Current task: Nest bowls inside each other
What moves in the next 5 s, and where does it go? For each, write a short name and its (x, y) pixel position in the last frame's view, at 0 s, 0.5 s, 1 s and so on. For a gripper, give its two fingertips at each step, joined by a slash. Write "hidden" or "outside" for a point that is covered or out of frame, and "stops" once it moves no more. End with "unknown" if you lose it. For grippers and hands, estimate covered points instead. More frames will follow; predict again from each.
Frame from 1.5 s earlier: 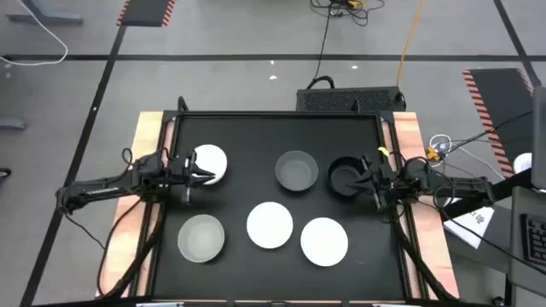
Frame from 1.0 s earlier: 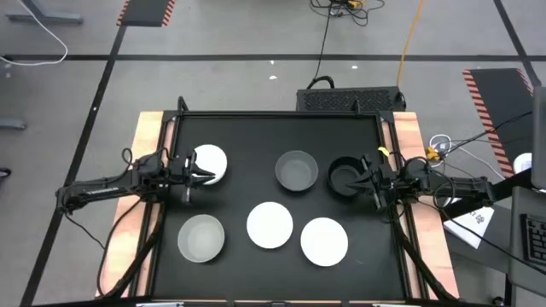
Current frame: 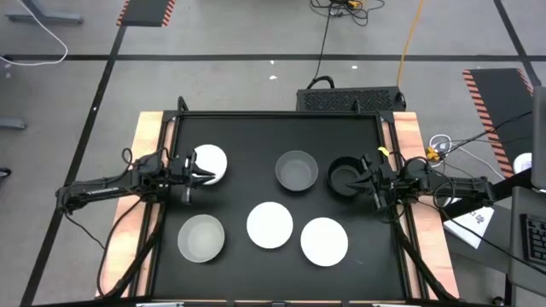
left gripper: (216, 175)/(216, 177) (216, 175)/(216, 177) (216, 175)/(216, 177) (216, 174)/(216, 177) (214, 172)/(214, 175) (210, 167)/(210, 171) (205, 161)/(205, 164) (205, 153)/(205, 157) (200, 143)/(201, 145) stops
right gripper: (346, 183)/(346, 186) (346, 183)/(346, 186) (346, 183)/(346, 186) (346, 183)/(346, 186) (346, 183)/(346, 186) (351, 181)/(351, 184) (359, 171)/(359, 174) (350, 156)/(349, 162) (354, 146)/(350, 155) (358, 142)/(356, 151) (357, 151)/(360, 161)

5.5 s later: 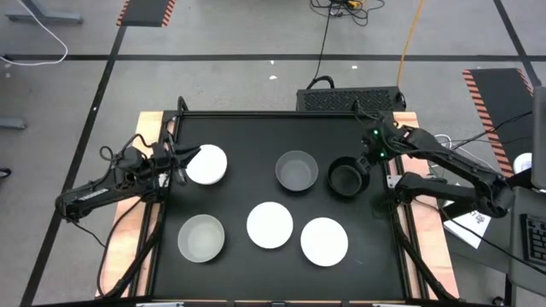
black bowl: (349, 177) (349, 177) (349, 177) (349, 177) (349, 177) (348, 177) (347, 177) (346, 177) (345, 172) (345, 166) (345, 159)
right gripper: (356, 160)/(364, 171) (351, 160)/(358, 170) (352, 161)/(358, 169) (355, 163)/(358, 167) (356, 164)/(358, 167) (355, 165)/(358, 167) (354, 165)/(357, 168) (353, 165)/(355, 168) (352, 160)/(355, 162) (354, 152)/(356, 154) (356, 144)/(357, 146)

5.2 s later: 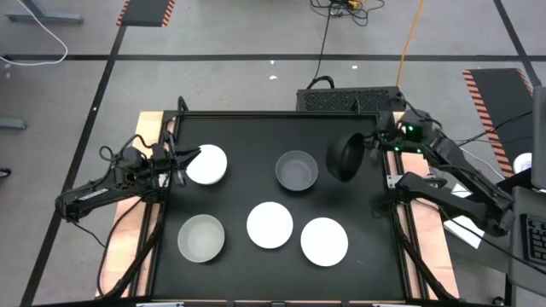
black bowl: (346, 157) (349, 164) (344, 163) (336, 160) (323, 160) (309, 157) (305, 153) (302, 154) (301, 159) (303, 164) (306, 166)
right gripper: (357, 141)/(357, 143) (360, 147)/(360, 150) (356, 147)/(356, 150) (349, 145)/(349, 148) (333, 143)/(334, 145) (318, 140)/(319, 142) (315, 139)/(317, 142) (310, 142)/(313, 144) (307, 147)/(310, 149) (307, 153)/(310, 155) (308, 155)/(311, 157)

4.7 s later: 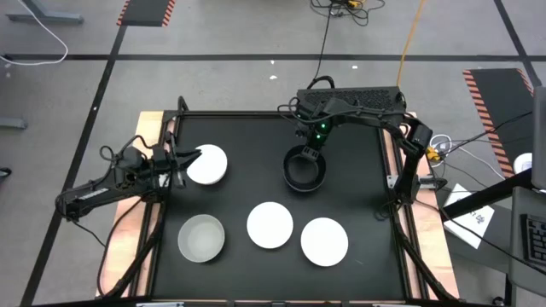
black bowl: (305, 166) (305, 166) (300, 166) (299, 164) (299, 165) (299, 166) (299, 168) (299, 172) stops
right gripper: (308, 155)/(311, 157) (307, 155)/(310, 157) (304, 154)/(306, 156) (302, 152)/(305, 154) (302, 153)/(305, 155) (302, 155)/(305, 156) (302, 157)/(304, 159) (300, 159)/(305, 161) (298, 158)/(306, 161) (294, 151)/(303, 156) (306, 151)/(311, 161)

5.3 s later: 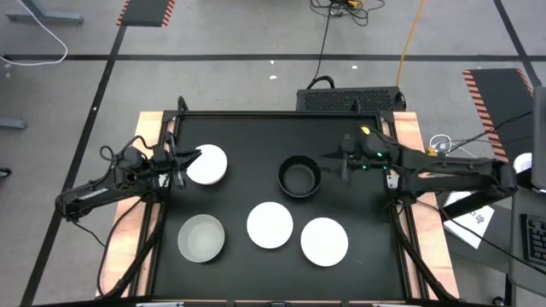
left gripper: (201, 149)/(203, 153) (199, 146)/(201, 149) (197, 142)/(199, 146) (200, 129)/(204, 136) (201, 134)/(200, 145) (201, 142)/(196, 153) (204, 145)/(197, 157) (204, 146)/(197, 158) (204, 147)/(196, 159) (203, 150)/(196, 159) (200, 153)/(197, 156)
right gripper: (320, 155)/(321, 169) (327, 159)/(328, 173) (335, 163)/(335, 177) (335, 165)/(335, 178) (335, 168)/(335, 181) stops

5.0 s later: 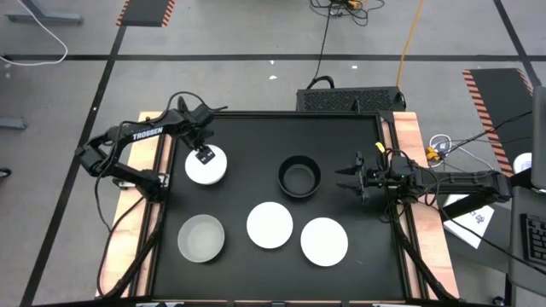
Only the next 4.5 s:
white bowl: (206, 165) (208, 166) (214, 161) (219, 154) (218, 155) (225, 164) (238, 174) (254, 173) (271, 169) (287, 164)
left gripper: (200, 153)/(197, 156) (199, 153)/(197, 156) (204, 147)/(202, 150) (209, 138)/(207, 141) (208, 137)/(206, 140) (215, 144)/(214, 146) (231, 152)/(231, 154) (250, 151)/(249, 153) (269, 147)/(268, 150) (287, 143)/(286, 146)

